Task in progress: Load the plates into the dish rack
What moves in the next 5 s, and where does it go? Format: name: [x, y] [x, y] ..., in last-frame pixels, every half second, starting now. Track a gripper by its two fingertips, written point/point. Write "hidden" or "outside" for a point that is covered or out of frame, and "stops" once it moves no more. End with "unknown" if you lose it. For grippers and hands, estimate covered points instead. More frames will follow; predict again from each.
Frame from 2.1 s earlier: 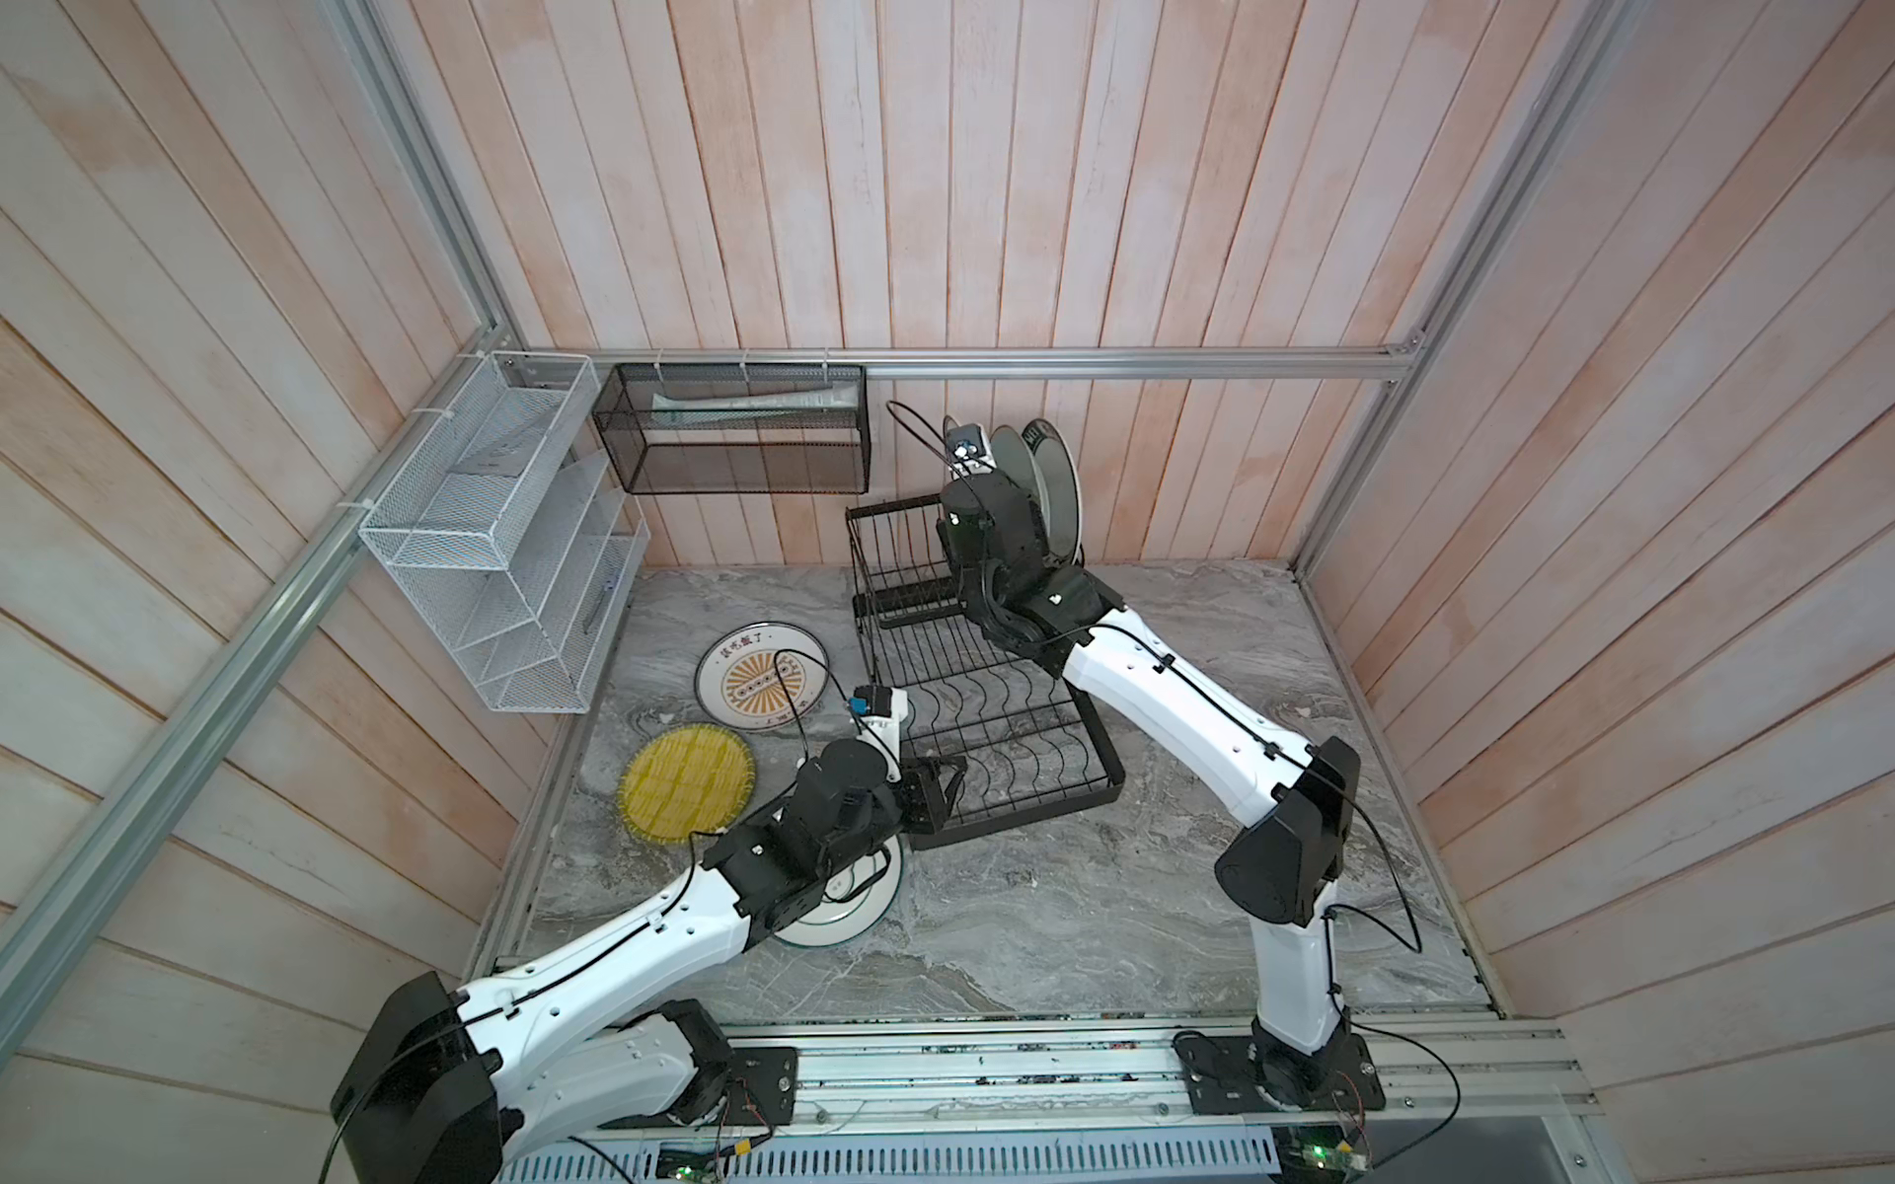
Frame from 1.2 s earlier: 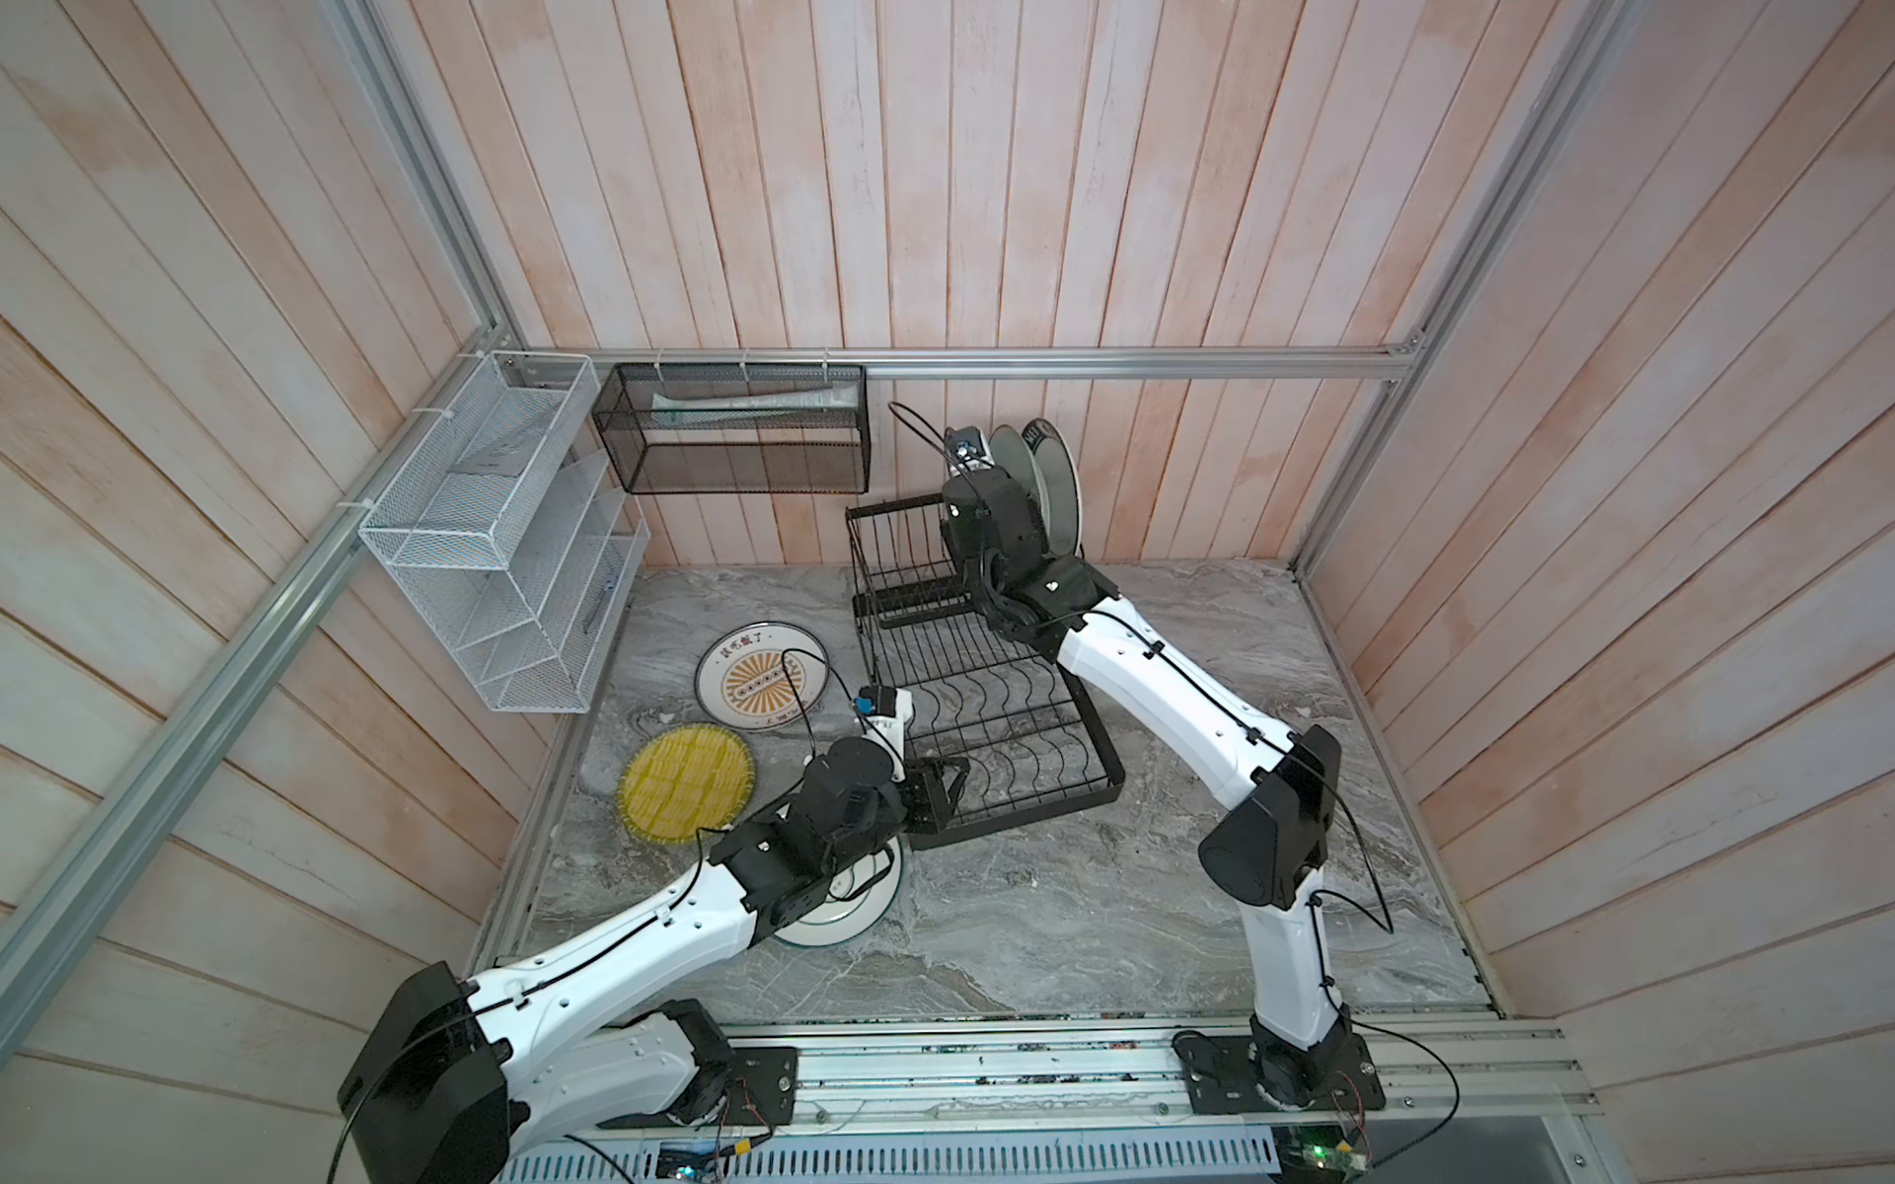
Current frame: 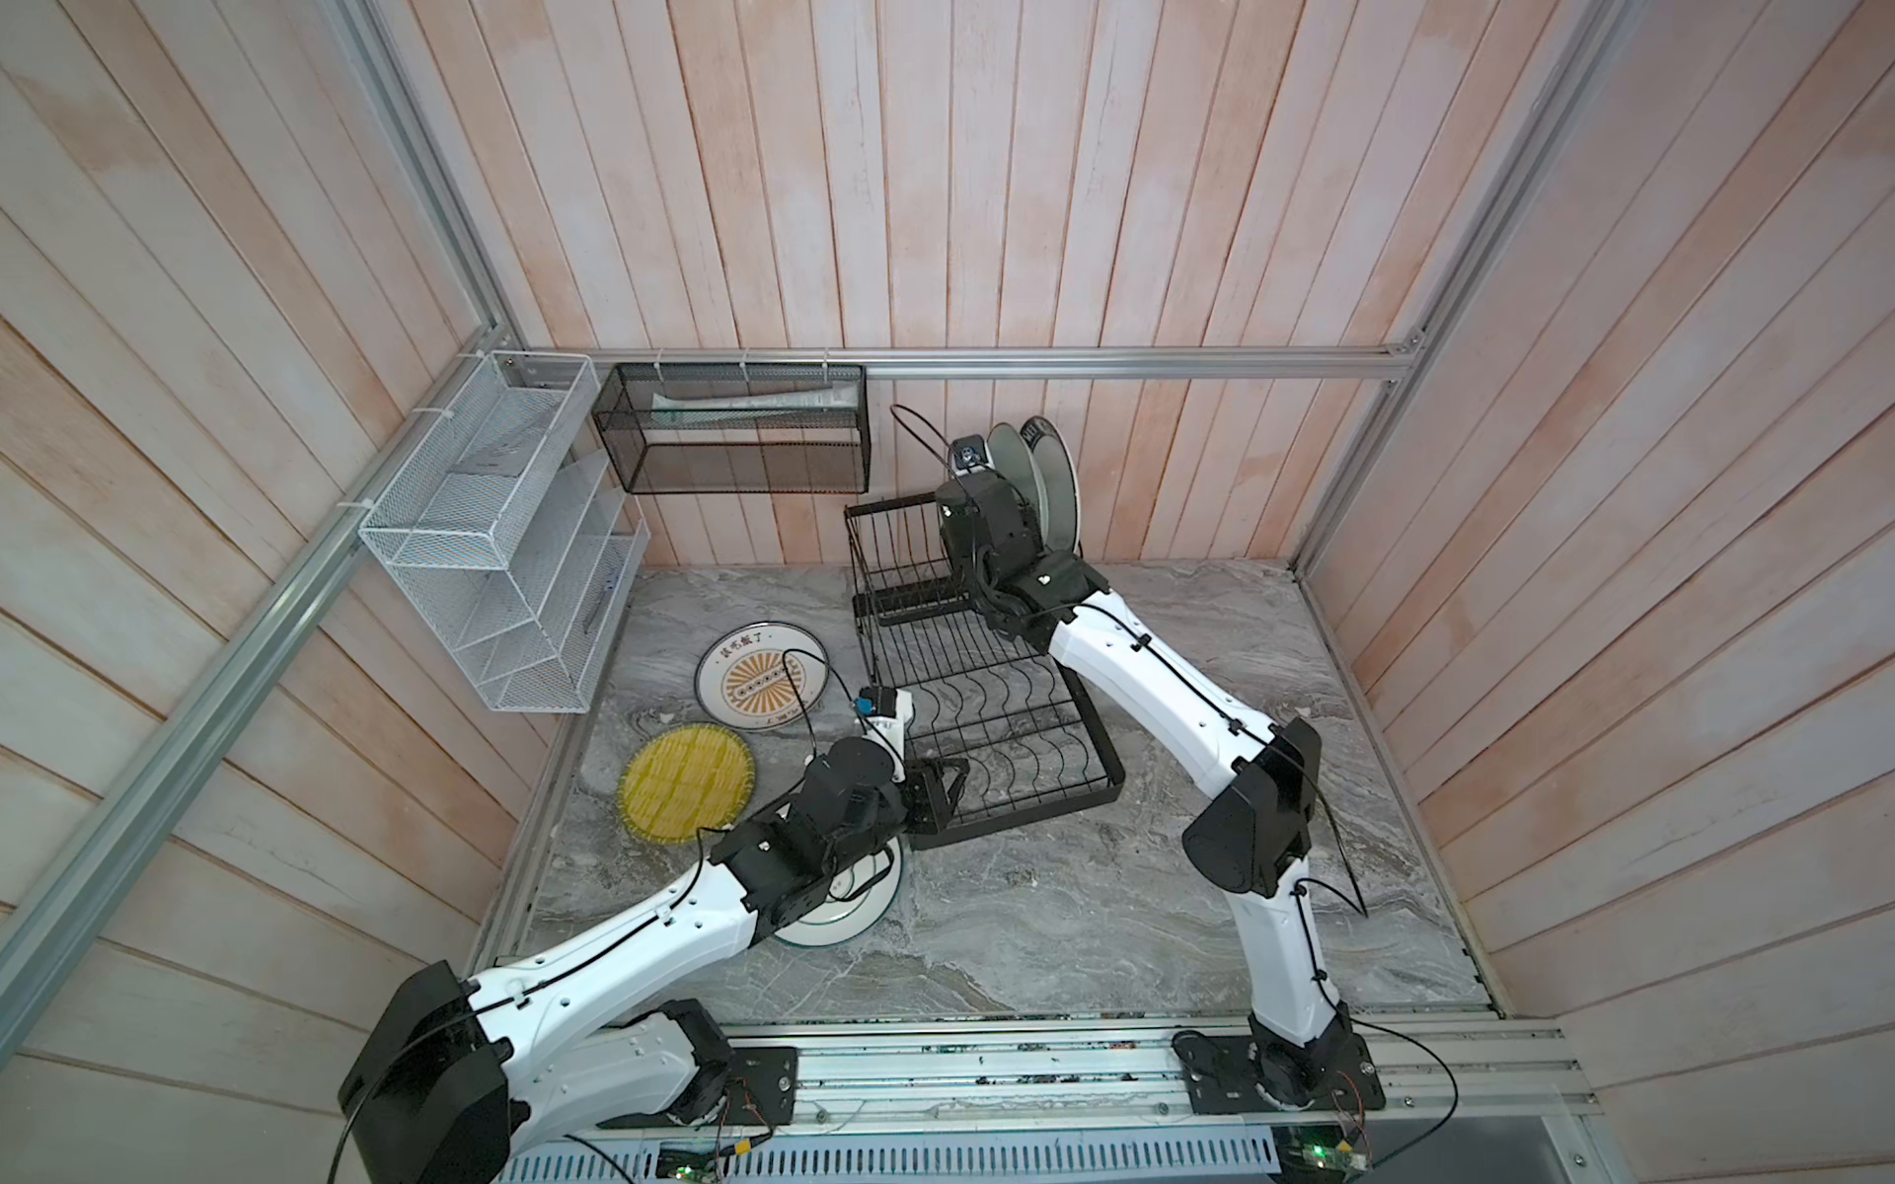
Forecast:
robot's left gripper: [941, 766]/[967, 766] [941, 766]/[966, 766] [941, 766]/[966, 766] [944, 761]/[969, 761] [933, 761]/[961, 760] [898, 754]/[932, 753] [861, 766]/[895, 761] [824, 805]/[858, 796] [805, 817]/[839, 805] stops
robot's right gripper: [989, 511]/[994, 510] [982, 516]/[997, 512] [973, 517]/[1003, 510] [964, 504]/[1010, 493] [985, 510]/[1042, 496] [1050, 549]/[1113, 536] [1045, 662]/[1091, 652] [997, 742]/[1030, 736] [1031, 736]/[1063, 736] [1096, 709]/[1122, 710] [1088, 710]/[1103, 709]

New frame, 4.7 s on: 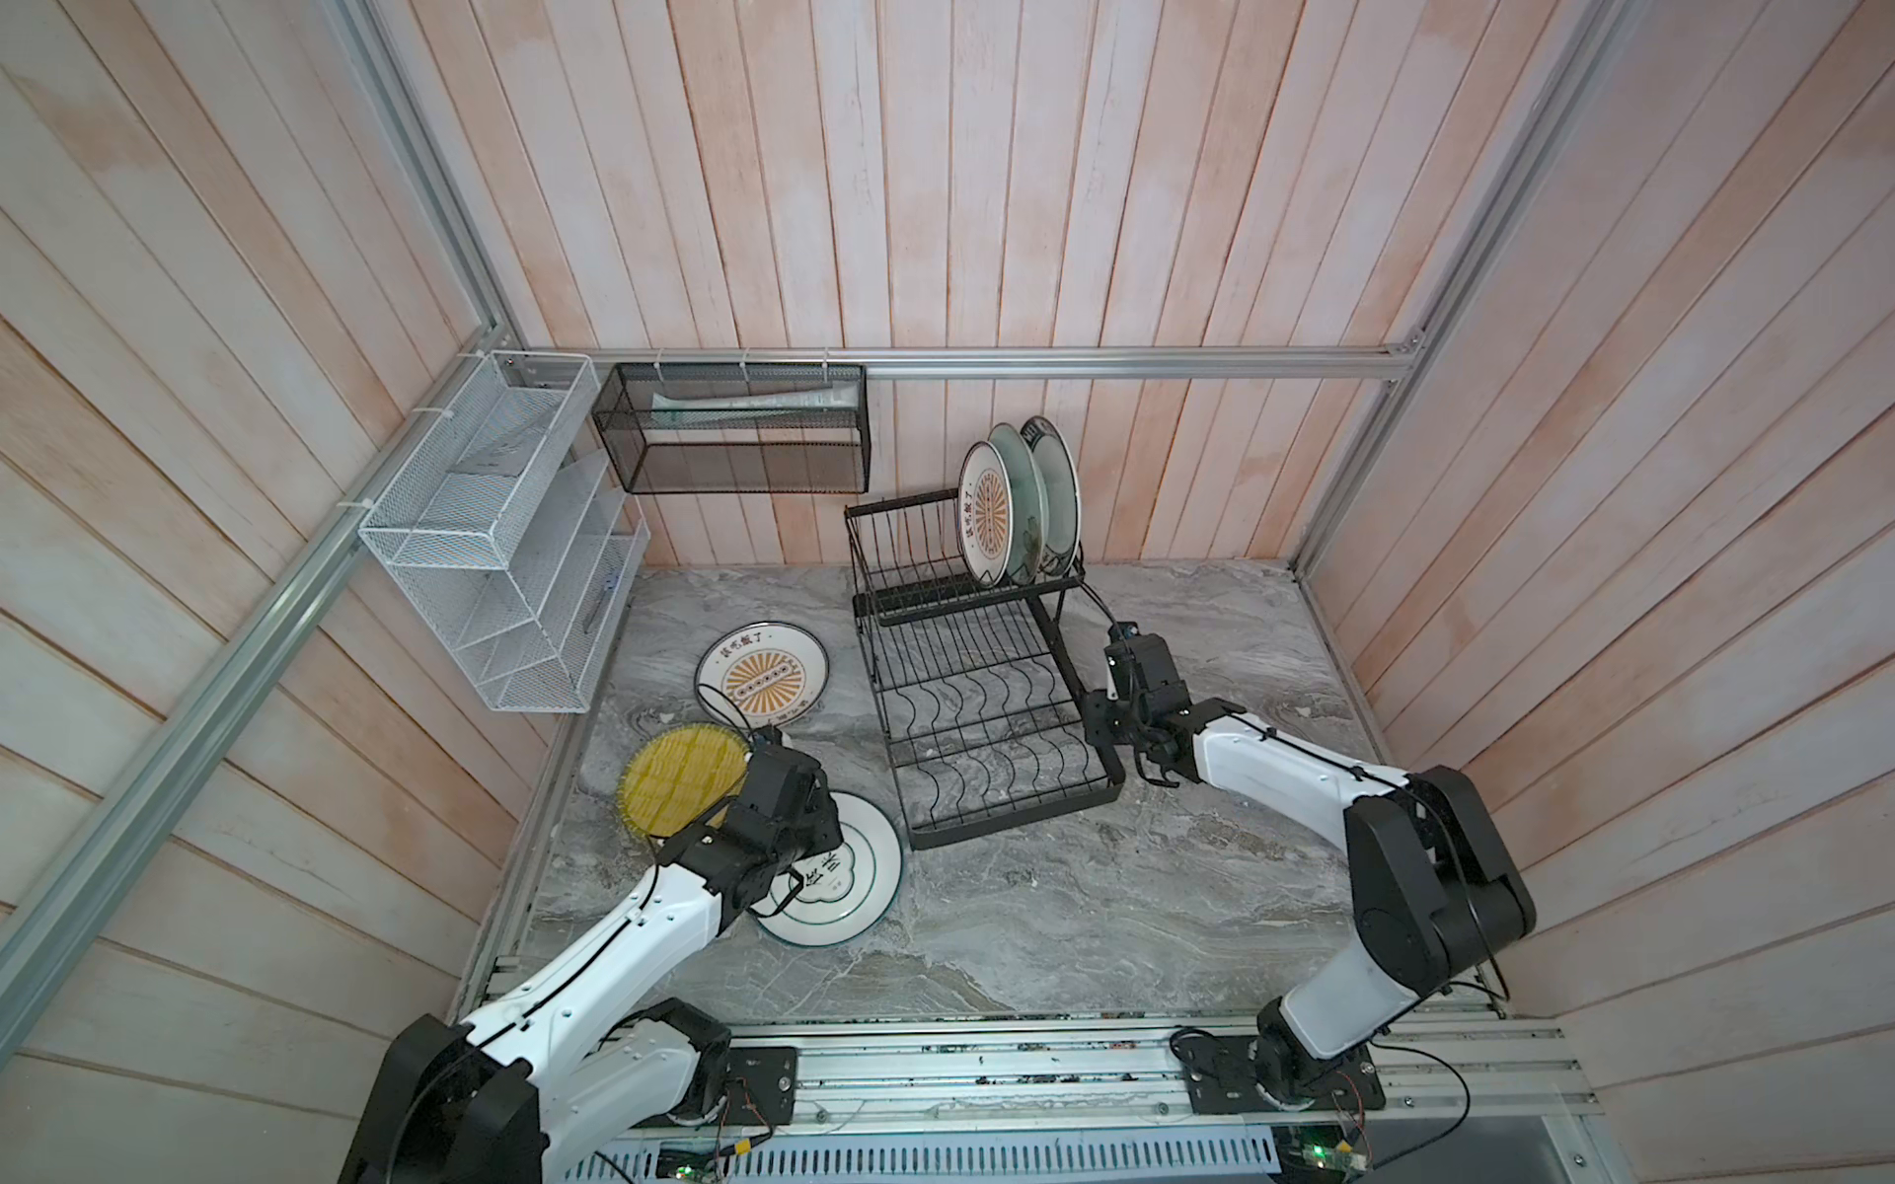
black wire dish rack: [977, 666] [977, 666] [977, 666] [996, 663] [1026, 659] [1042, 657] stops
white plate with orange sunburst: [986, 512] [986, 512] [986, 512] [1008, 512] [1042, 512] [1066, 512] stops
pale green plate: [1016, 500] [1016, 500] [1016, 500] [1038, 500] [1075, 501] [1099, 503] stops
dark-rimmed plate: [1051, 491] [1051, 491] [1051, 491] [1074, 493] [1110, 495] [1131, 497] stops
robot's left gripper: [800, 818]/[835, 808] [798, 819]/[833, 808] [799, 819]/[834, 808] [799, 818]/[834, 807] [798, 818]/[833, 808] [782, 834]/[819, 821] [757, 860]/[790, 839] [756, 895]/[787, 870] [755, 914]/[787, 888] [758, 924]/[789, 899] [775, 938]/[803, 913]
robot's right gripper: [1093, 709]/[1110, 709] [1090, 711]/[1098, 710] [1094, 712]/[1096, 712] [1104, 716]/[1105, 716] [1141, 718]/[1143, 719] [1152, 714]/[1166, 716] [1151, 712]/[1172, 714] [1155, 727]/[1181, 729] stops

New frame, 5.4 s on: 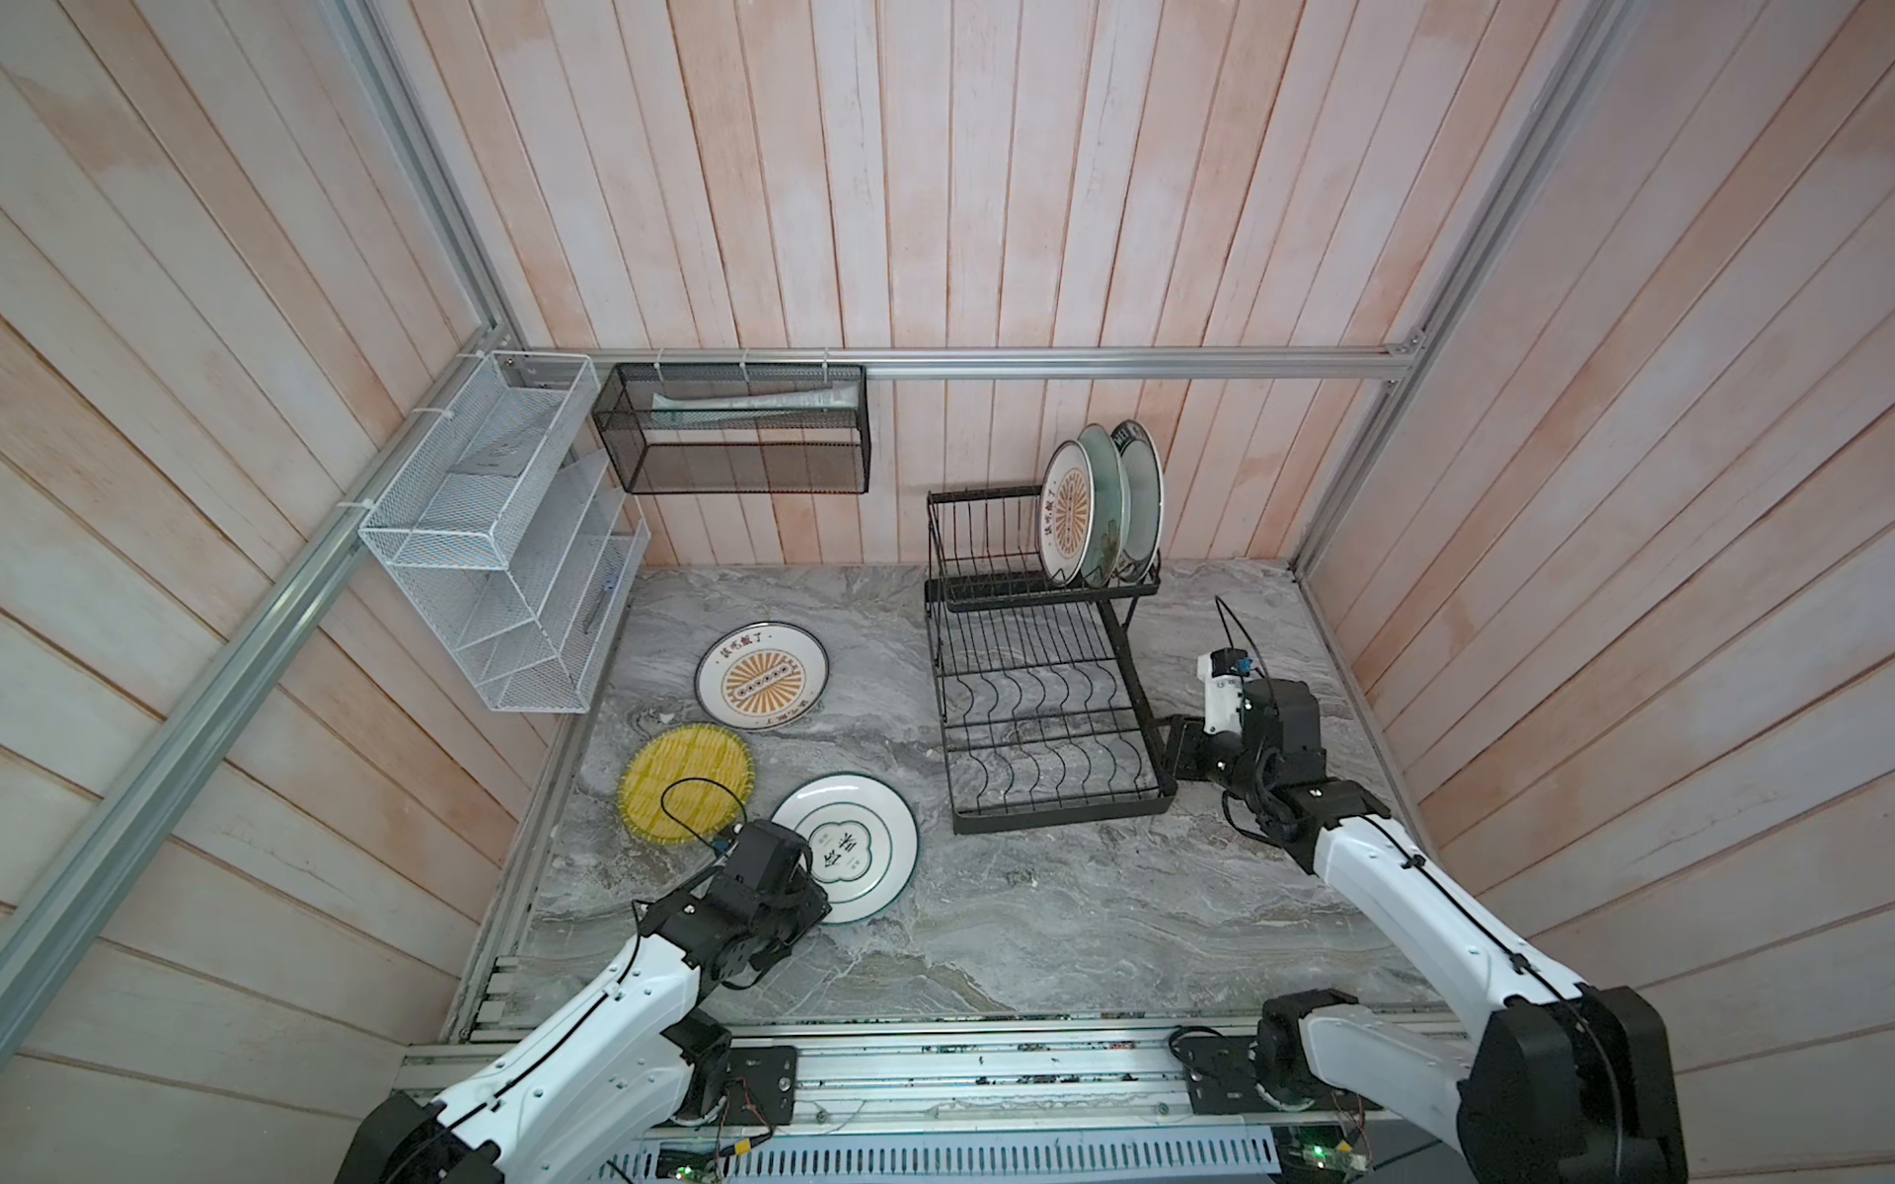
white plate with black characters: [841, 850] [850, 837] [850, 834] [852, 832] [858, 826] [856, 823] [862, 804] [904, 773] [946, 750] [976, 741] [994, 737]
robot's left gripper: [798, 918]/[823, 895] [810, 901]/[830, 877] [811, 896]/[823, 878] [812, 892]/[818, 883] [813, 877]/[814, 874] [808, 872]/[809, 870] [808, 848]/[809, 847] [838, 799]/[839, 797] [884, 777]/[885, 776] [908, 761]/[909, 760] [931, 756]/[932, 755]
robot's right gripper: [1149, 725]/[1176, 728] [1126, 729]/[1151, 731] [1122, 739]/[1146, 740] [1121, 742]/[1146, 743] [1121, 741]/[1145, 742] [1120, 739]/[1145, 739] [1120, 739]/[1145, 739] [1121, 735]/[1144, 737] [1101, 733]/[1119, 737] [1072, 738]/[1090, 742] [1048, 748]/[1061, 752]

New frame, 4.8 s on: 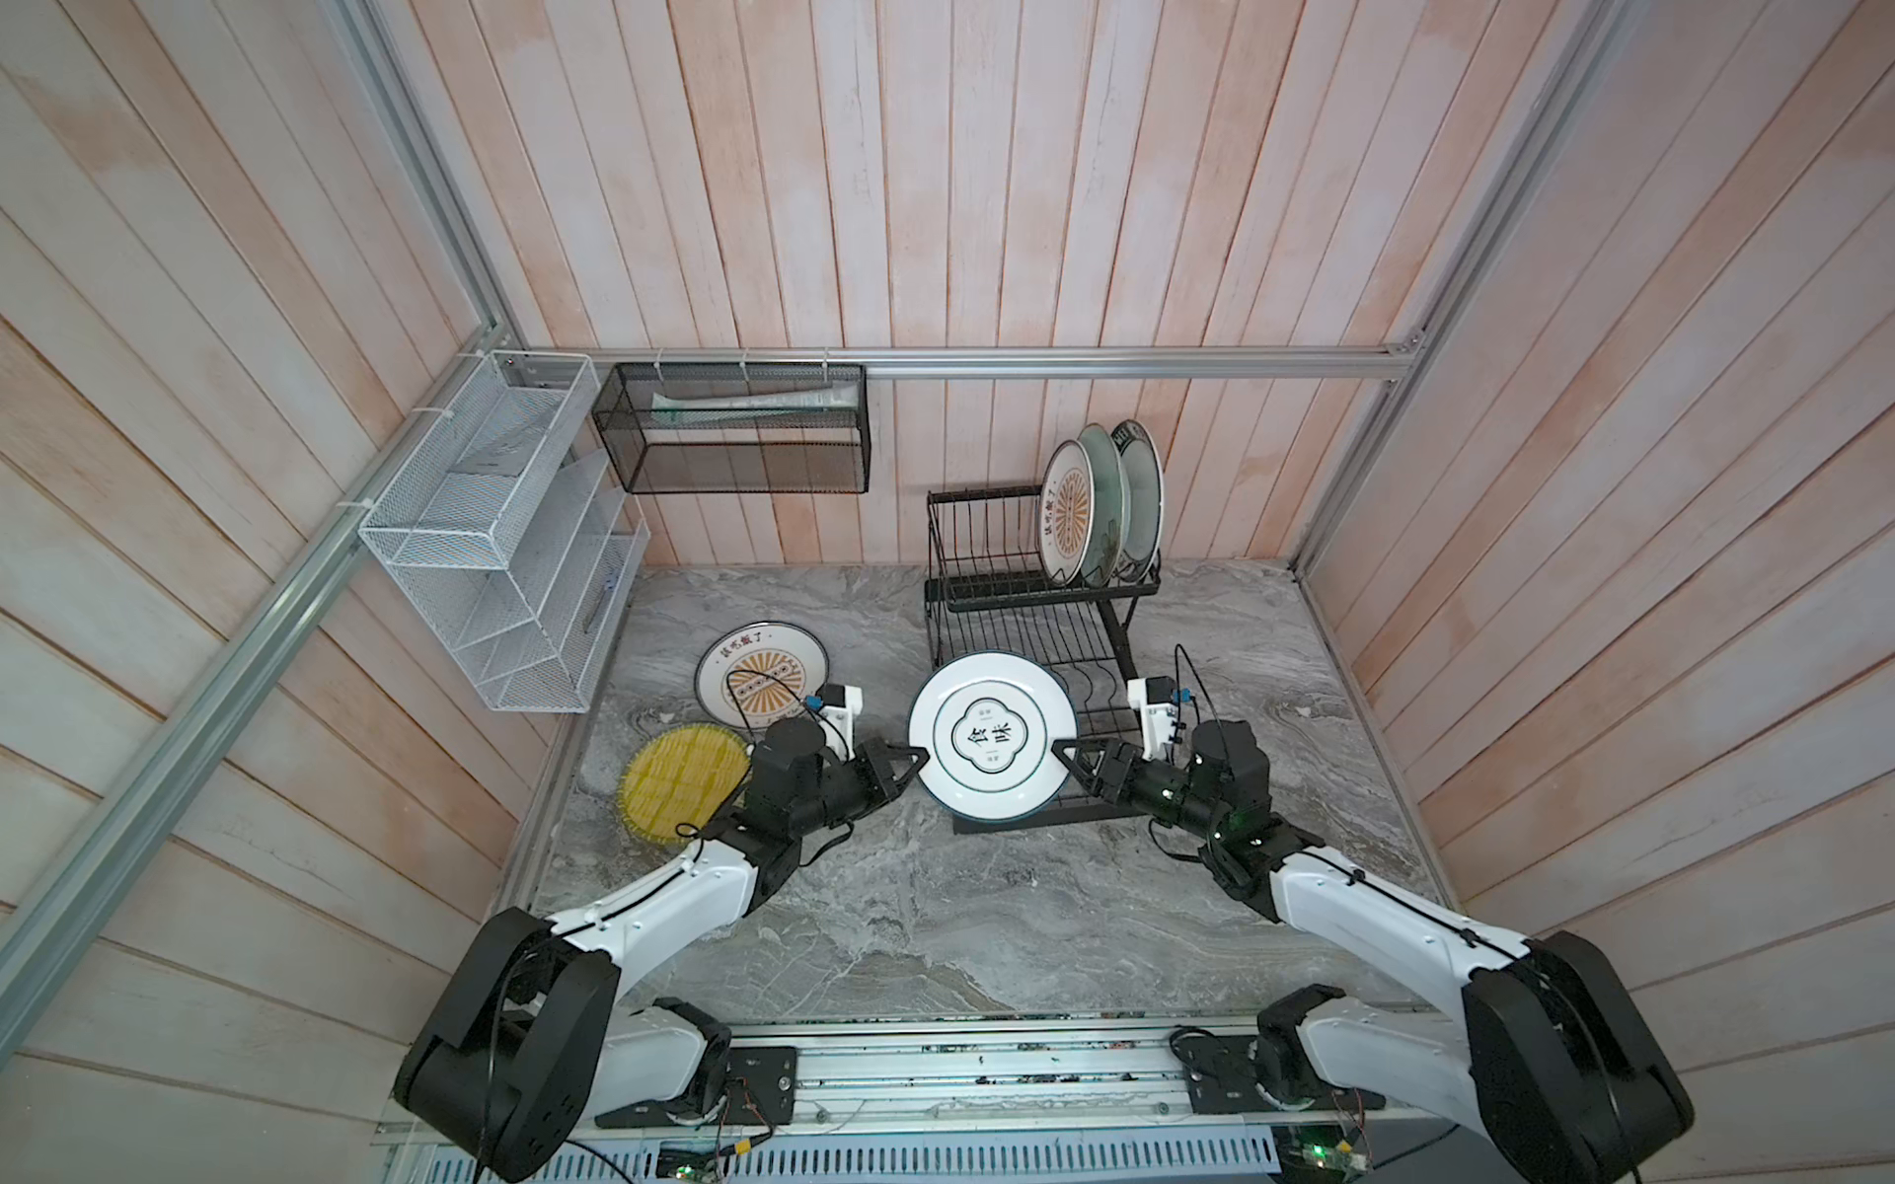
white plate with black characters: [992, 737] [998, 737] [998, 733] [998, 731] [1032, 718] [1045, 713] [1045, 715] [1047, 715] [1061, 683] [1097, 585] [1100, 508]
robot's left gripper: [926, 755]/[927, 755] [929, 754]/[930, 753] [929, 751]/[931, 750] [927, 752]/[935, 748] [926, 752]/[944, 745] [938, 790]/[957, 782] [955, 796]/[975, 788] [995, 814]/[1015, 807] [1014, 810]/[1034, 805] [988, 779]/[1010, 778] [953, 779]/[978, 777]
robot's right gripper: [1055, 746]/[1071, 750] [1047, 745]/[1055, 747] [1051, 739]/[1053, 740] [1053, 739]/[1055, 740] [1088, 726]/[1090, 727] [1100, 724]/[1102, 725] [1100, 726]/[1102, 726] [1103, 727]/[1105, 727] [1117, 704]/[1119, 704] [1162, 604]/[1165, 604] [1155, 521]/[1159, 521]

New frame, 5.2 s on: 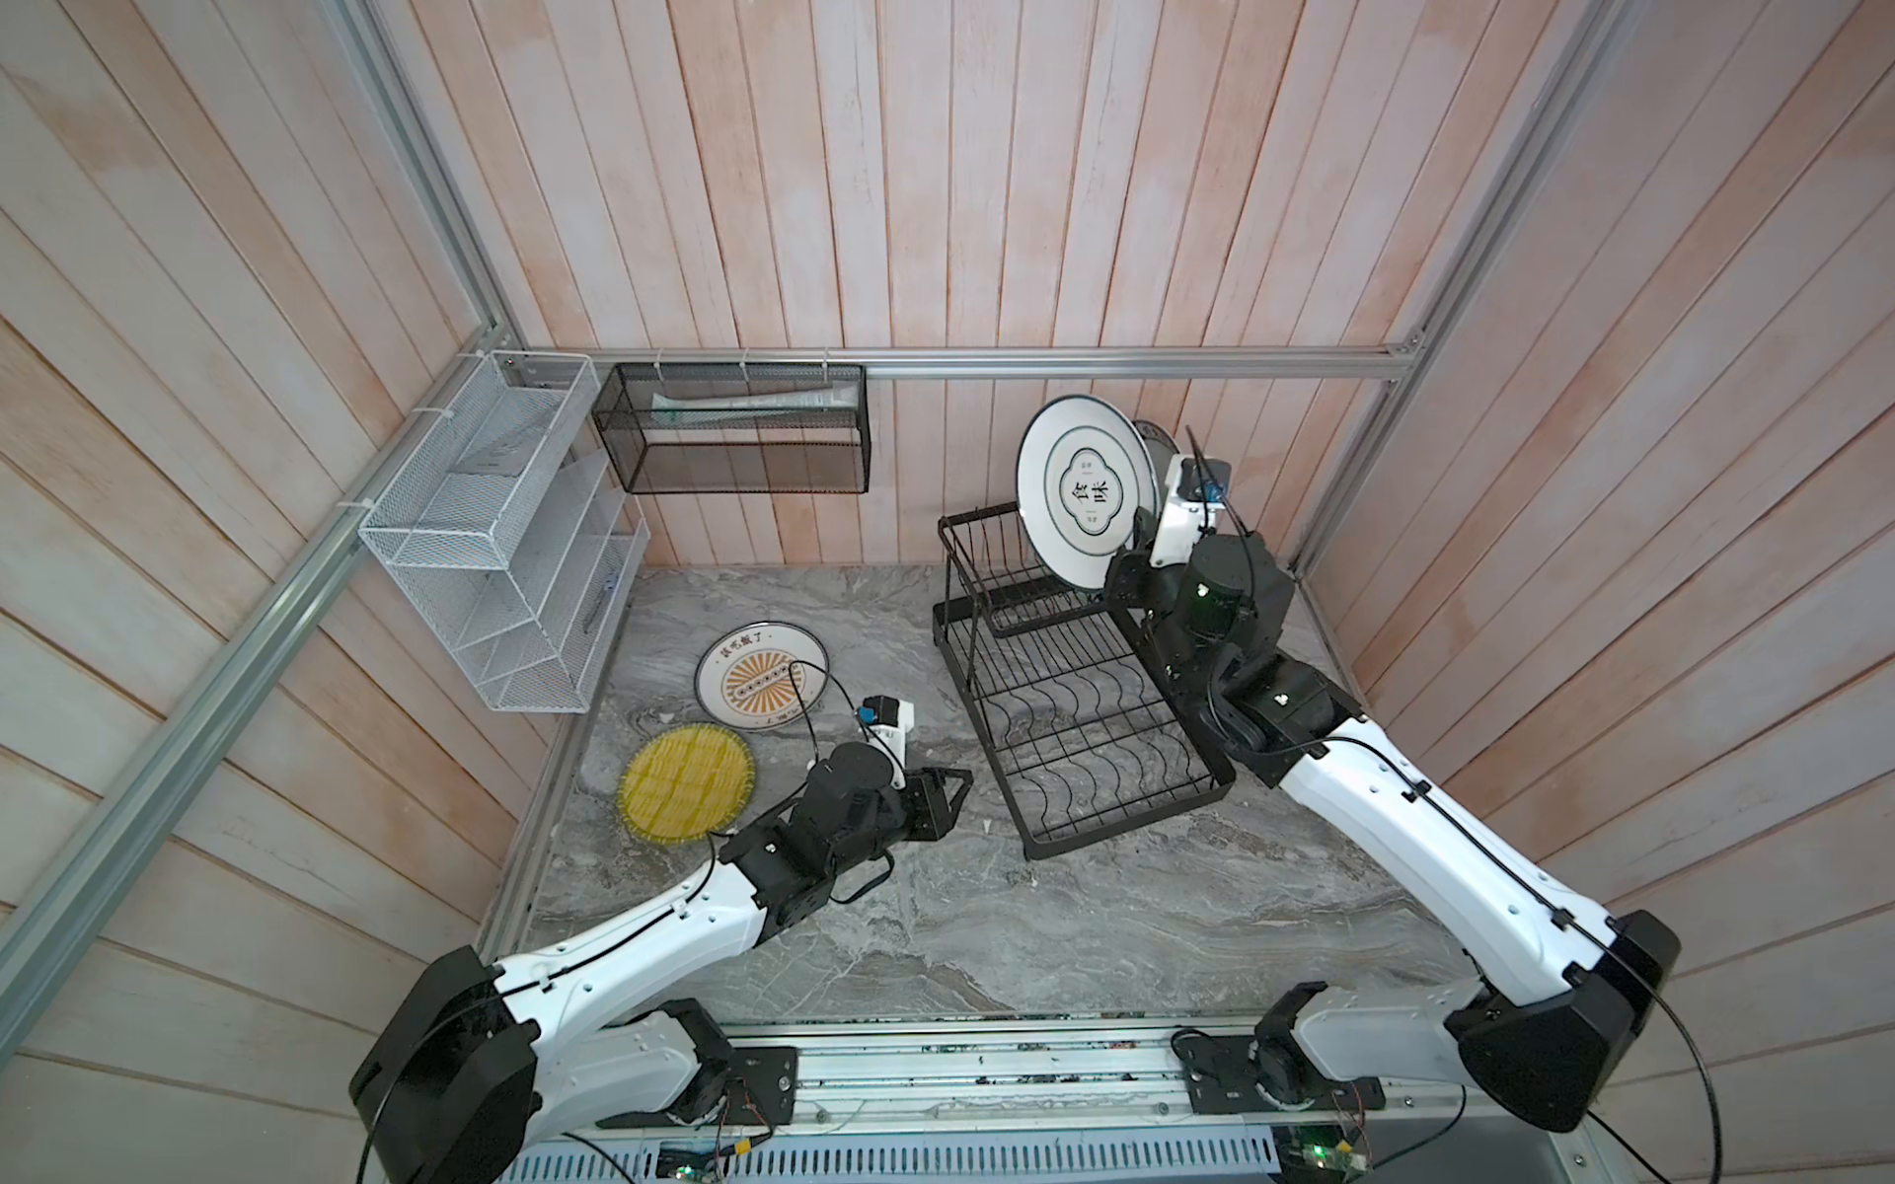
white plate with black characters: [1090, 491] [1084, 474] [1053, 474] [1037, 484] [1033, 495] [1033, 503] [1039, 515] stops
robot's right gripper: [1138, 511]/[1143, 511] [1130, 488]/[1134, 488] [1094, 481]/[1099, 480] [1075, 487]/[1080, 486] [1072, 491]/[1076, 490] [1071, 500]/[1075, 500] [1080, 521]/[1084, 520] [1081, 524]/[1085, 524] [1081, 529]/[1085, 528] stops

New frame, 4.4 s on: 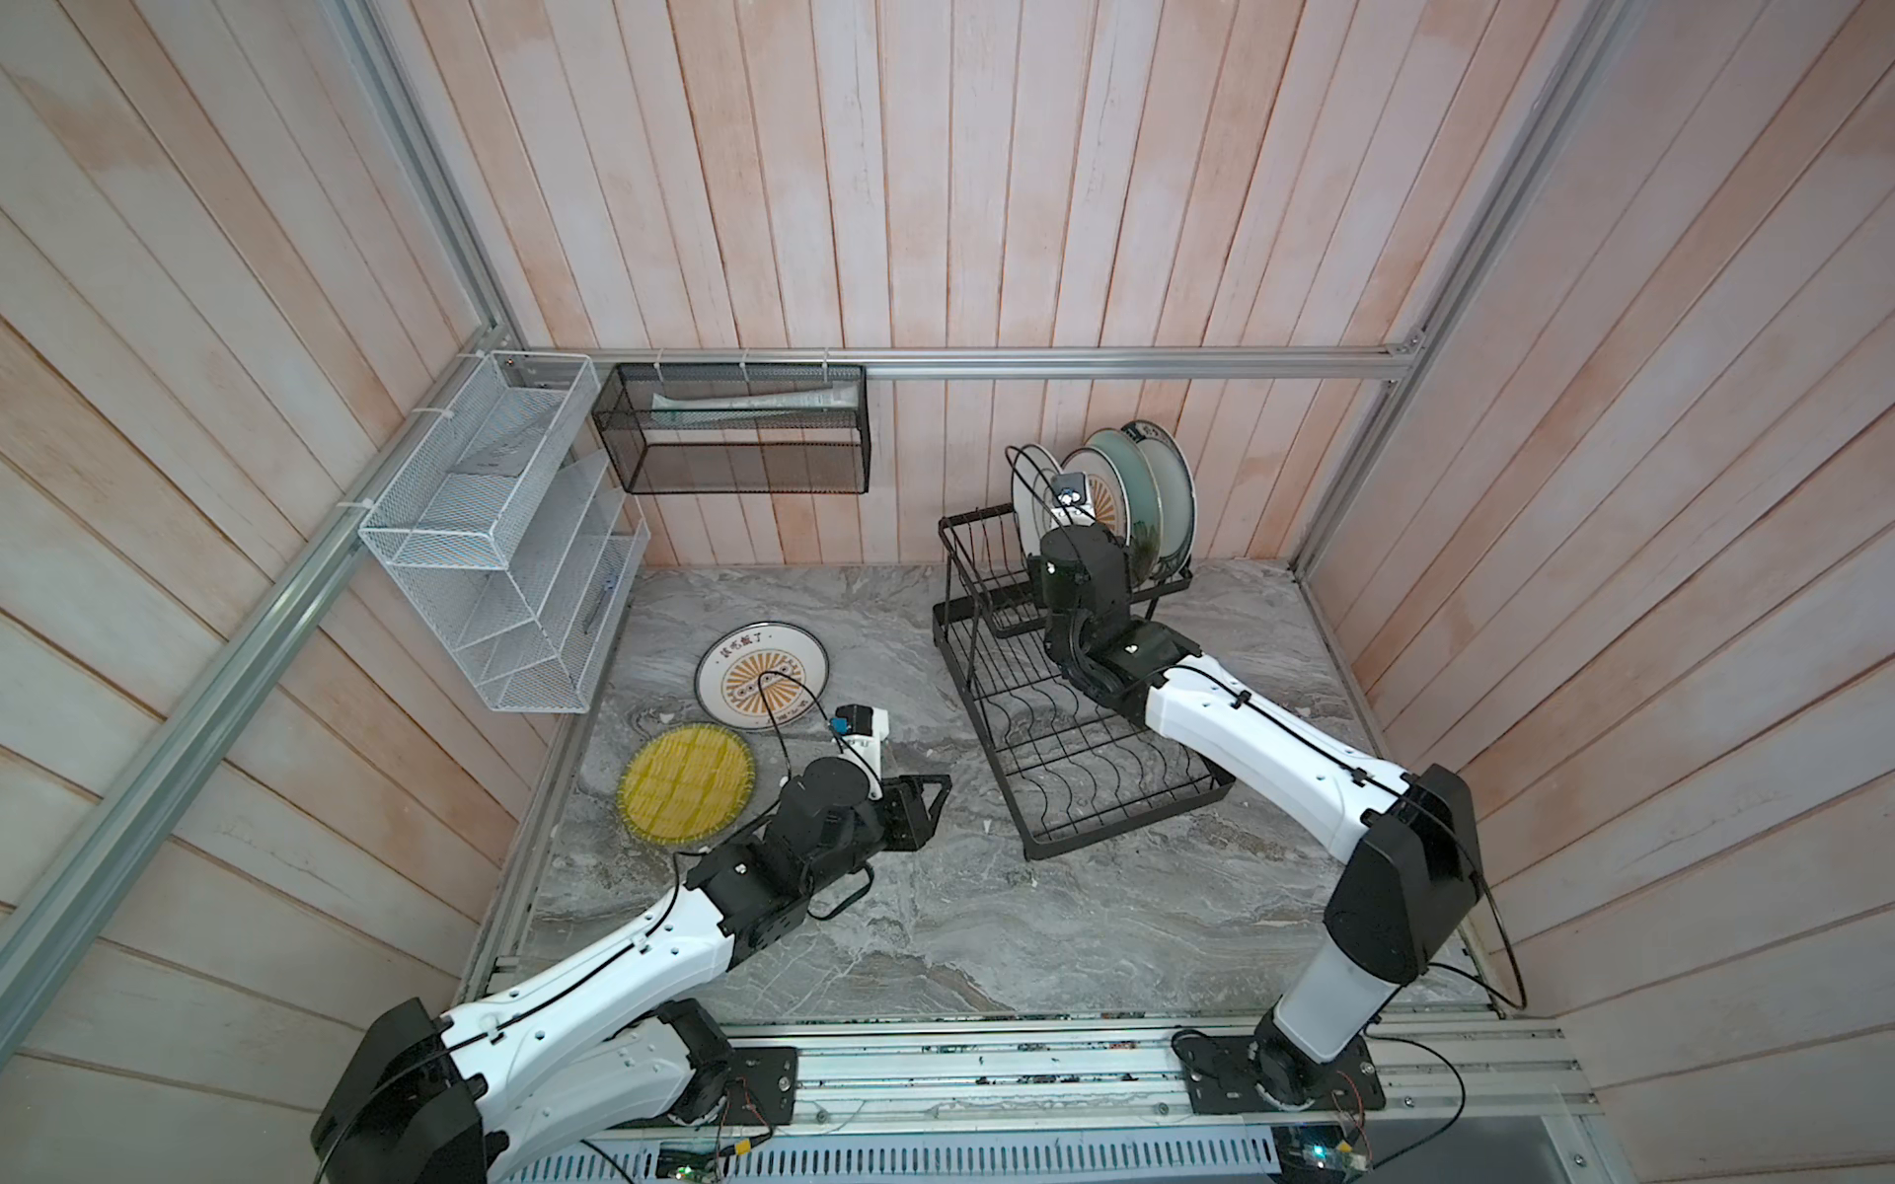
robot's left gripper: [921, 783]/[948, 781] [920, 783]/[947, 781] [918, 784]/[946, 782] [917, 784]/[945, 782] [907, 785]/[936, 783] [891, 772]/[921, 766] [877, 760]/[907, 751] [841, 739]/[870, 726] [790, 729]/[818, 711] [761, 749]/[785, 726] [768, 775]/[783, 747]
robot's right gripper: [1080, 530]/[1084, 530] [1071, 535]/[1091, 533] [1063, 532]/[1096, 527] [1057, 523]/[1099, 517] [1103, 490]/[1163, 486] [1188, 546]/[1252, 547] [1162, 627]/[1222, 623] [1131, 675]/[1184, 667] [1128, 685]/[1180, 676] stops

